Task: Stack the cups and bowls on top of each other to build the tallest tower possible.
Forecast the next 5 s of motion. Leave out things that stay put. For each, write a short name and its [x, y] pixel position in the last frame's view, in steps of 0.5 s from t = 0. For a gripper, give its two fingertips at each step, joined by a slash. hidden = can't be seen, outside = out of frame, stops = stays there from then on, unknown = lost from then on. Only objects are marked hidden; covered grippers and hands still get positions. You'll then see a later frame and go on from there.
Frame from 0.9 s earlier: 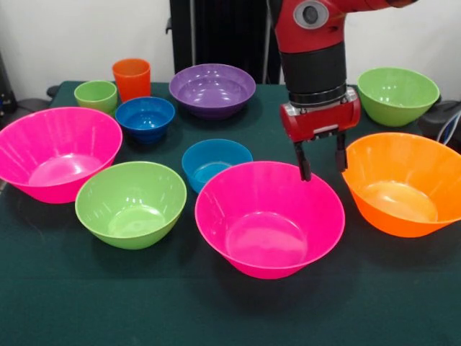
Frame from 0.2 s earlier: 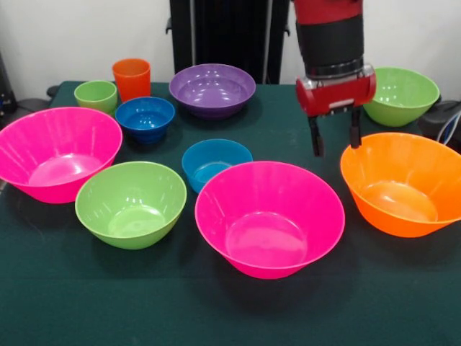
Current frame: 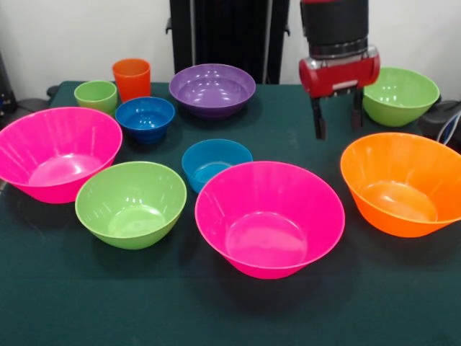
gripper: [355, 135]/[328, 141] [378, 99]/[352, 105] [367, 94]/[341, 98] [342, 104]/[315, 107] [337, 125]/[310, 127] [348, 132]/[321, 135] [359, 136]/[332, 140] [359, 151]/[332, 155] [358, 159]/[331, 164] [367, 166]/[340, 171] [361, 173]/[336, 177]

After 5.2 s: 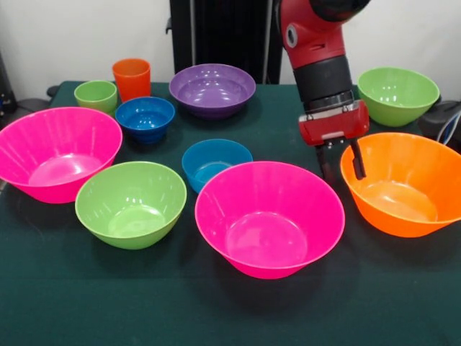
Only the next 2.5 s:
large orange bowl: [406, 185] [407, 186] [408, 186] [415, 163] [422, 123] [418, 109]
gripper: [357, 179]/[333, 182] [350, 185]/[350, 185] [350, 185]/[350, 185] [370, 158]/[370, 158] [385, 119]/[385, 119] [363, 100]/[363, 100]

